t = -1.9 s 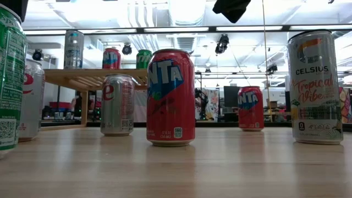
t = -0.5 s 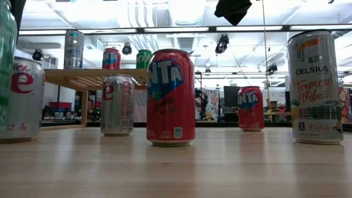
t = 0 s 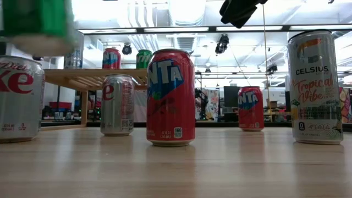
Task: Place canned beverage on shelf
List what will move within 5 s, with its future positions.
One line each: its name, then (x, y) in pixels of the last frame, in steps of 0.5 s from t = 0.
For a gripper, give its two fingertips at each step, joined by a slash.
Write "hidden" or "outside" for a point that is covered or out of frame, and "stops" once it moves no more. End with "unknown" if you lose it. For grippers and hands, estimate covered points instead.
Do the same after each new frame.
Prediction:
green Sprite can: (37, 8) (123, 0) (145, 3) (138, 30) (132, 49) (131, 52) (132, 52) stops
robot's left gripper: outside outside outside (136, 26)/(140, 23) (131, 43)/(133, 41) (131, 48)/(131, 45) (133, 48)/(134, 46) (136, 48)/(137, 46) (135, 44)/(136, 41) (132, 37)/(134, 34) (127, 26)/(130, 22)
robot's right gripper: (227, 19)/(226, 20) (228, 21)/(228, 22) (231, 24)/(230, 25) (231, 24)/(230, 25) (229, 28)/(228, 29) (227, 33)/(226, 34) (226, 33)/(226, 34) (226, 33)/(226, 34) (221, 29)/(220, 30) (214, 24)/(213, 25) (203, 14)/(202, 15)

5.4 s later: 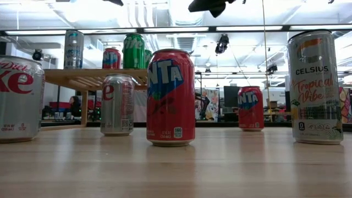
robot's left gripper: (121, 6)/outside (120, 29)/(120, 24) (122, 35)/(122, 35) (123, 44)/(123, 44) (123, 46)/(123, 46) (126, 49)/(126, 49) (130, 50)/(130, 50) (129, 49)/(129, 49) (123, 26)/(123, 26) (112, 12)/(112, 12) (106, 6)/(106, 6)
robot's right gripper: (189, 9)/(189, 10) (175, 11)/(175, 12) (163, 25)/(163, 25) (165, 29)/(166, 29) (165, 30)/(166, 30) (165, 31)/(166, 31) (166, 32)/(166, 32) (164, 29)/(164, 30) (155, 31)/(156, 31) (143, 31)/(143, 32) (139, 27)/(139, 28)

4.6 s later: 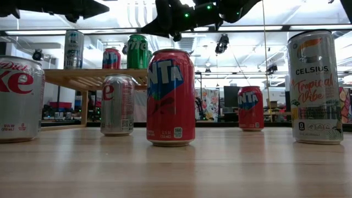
robot's left gripper: (110, 10)/(110, 10) (107, 7)/(107, 7) (120, 33)/(120, 33) (131, 45)/(131, 45) (133, 50)/(133, 50) (136, 55)/(136, 55) (131, 43)/(131, 43) (125, 33)/(125, 33) stops
robot's right gripper: (141, 30)/(142, 30) (139, 26)/(139, 27) (139, 30)/(140, 30) (145, 35)/(145, 35) (146, 36)/(146, 36) (147, 39)/(147, 39) (150, 42)/(150, 42) (146, 50)/(146, 50) (144, 49)/(145, 49) (143, 52)/(144, 52) (145, 52)/(145, 52)

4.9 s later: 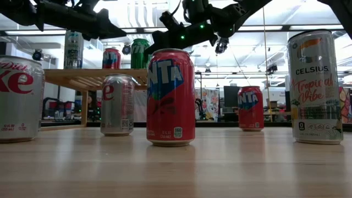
robot's left gripper: (126, 35)/(126, 35) (130, 46)/(130, 46) (138, 52)/(138, 52) (139, 55)/(139, 55) (140, 56)/(140, 56) (138, 58)/(138, 58) (138, 57)/(138, 57) (136, 39)/(136, 39) (134, 16)/(134, 16) (132, 4)/(132, 4) outside
robot's right gripper: (145, 52)/(145, 52) (147, 51)/(148, 51) (150, 40)/(150, 40) (151, 41)/(151, 41) (151, 42)/(152, 42) (152, 43)/(152, 43) (152, 43)/(152, 43) (151, 31)/(152, 31) (151, 14)/(152, 15) (152, 10)/(152, 11) outside

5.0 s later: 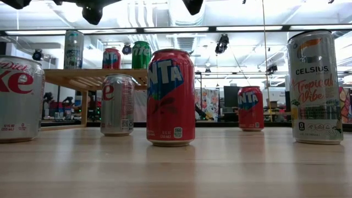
red Fanta can: (171, 98) (171, 98) (171, 98) (171, 98) (171, 98) (171, 98) (166, 84) (159, 60) (147, 28) (142, 13) (139, 9)
robot's left gripper: outside (101, 19)/(101, 19) (101, 18)/(101, 18) (103, 18)/(103, 18) (104, 17)/(104, 17) (104, 16)/(104, 16) (105, 12)/(105, 12) (108, 5)/(107, 2) (120, 17)/outside (133, 24)/(128, 7) (146, 26)/(148, 12)
robot's right gripper: outside (197, 11)/(196, 13) (198, 17)/(198, 19) (184, 26)/(180, 33) (184, 29)/(175, 49) (183, 57)/(173, 70) (176, 81)/(170, 88) (167, 49)/(163, 59) (150, 9)/(150, 20) outside/(145, 4) outside/(145, 5)

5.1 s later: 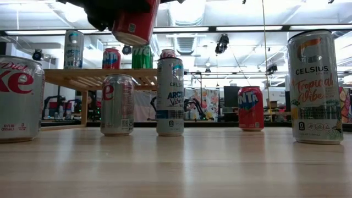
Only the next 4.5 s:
red Fanta can: (138, 9) (135, 9) (128, 5) (117, 1) (107, 9) (102, 24) (104, 38) (105, 42) (105, 46) (106, 48)
robot's left gripper: (148, 25)/(152, 10) (148, 23)/(152, 14) (145, 18)/(149, 11) (131, 6)/outside (113, 12)/(121, 9) (106, 34)/(115, 32) (111, 46)/(120, 44) (109, 51)/(118, 49) (108, 55)/(118, 53) (108, 58)/(119, 57)
robot's right gripper: outside/(144, 4) outside/(144, 3) outside outside outside (171, 14)/(175, 20) (162, 10)/(167, 19) (157, 15)/(163, 24) stops

